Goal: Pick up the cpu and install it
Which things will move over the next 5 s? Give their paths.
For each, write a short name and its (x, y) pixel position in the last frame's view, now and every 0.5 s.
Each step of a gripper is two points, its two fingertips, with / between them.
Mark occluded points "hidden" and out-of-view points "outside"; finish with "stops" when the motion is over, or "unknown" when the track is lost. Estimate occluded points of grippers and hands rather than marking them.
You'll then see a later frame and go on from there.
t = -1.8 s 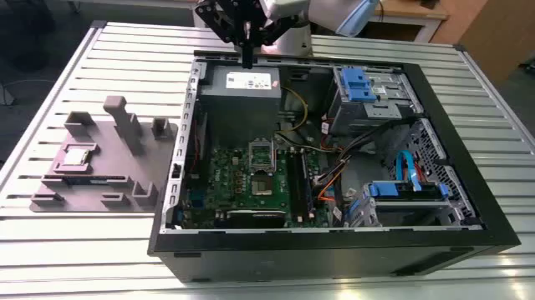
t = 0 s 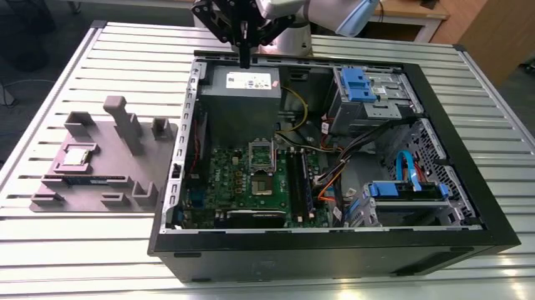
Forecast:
gripper: (246, 68)/(245, 68) (242, 68)/(242, 68) (240, 68)/(239, 68) (238, 68)/(238, 68) (236, 68)/(235, 68) (235, 68)/(235, 68) (234, 68)/(234, 68) (233, 68)/(232, 68) (232, 68)/(232, 68) (230, 68)/(229, 68) (227, 68)/(227, 68)

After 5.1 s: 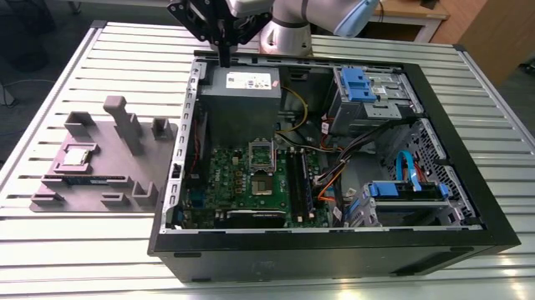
gripper: (227, 68)/(226, 68) (224, 68)/(224, 68) (220, 68)/(220, 68) (217, 68)/(216, 68) (214, 68)/(213, 68) (212, 68)/(211, 68) (211, 68)/(210, 67) (209, 67)/(209, 67) stops

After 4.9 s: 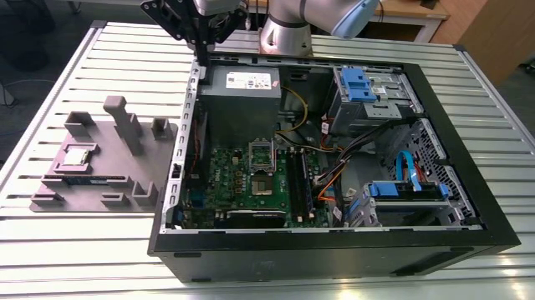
gripper: (206, 67)/(205, 67) (204, 67)/(203, 67) (201, 67)/(201, 67) (199, 67)/(198, 67) (198, 67)/(198, 67) (197, 67)/(196, 67) (194, 67)/(194, 67) (192, 67)/(192, 67) (190, 67)/(190, 67) stops

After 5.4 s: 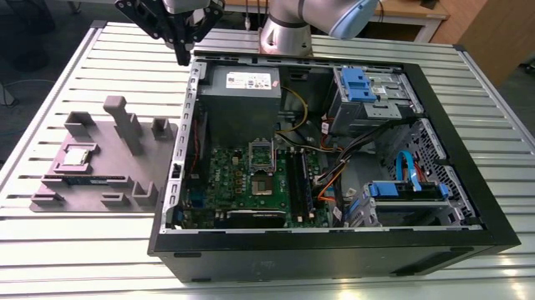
gripper: (186, 67)/(186, 67) (186, 67)/(186, 67) (186, 67)/(185, 67) (182, 67)/(181, 67) (178, 67)/(177, 67) (172, 67)/(172, 67) (166, 67)/(165, 67) (159, 67)/(159, 67) (153, 67)/(153, 67) (148, 67)/(147, 67) (143, 67)/(142, 67)

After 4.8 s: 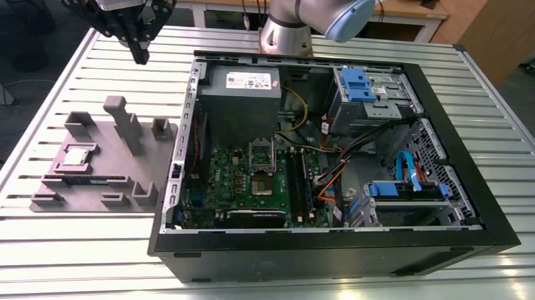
gripper: (145, 67)/(144, 67) (140, 67)/(140, 67) (137, 67)/(136, 67) (132, 67)/(131, 67) (127, 67)/(126, 67) (121, 67)/(121, 67) (118, 67)/(118, 67) (117, 67)/(116, 67) (115, 67)/(114, 67) (112, 67)/(112, 67) (109, 67)/(109, 67)

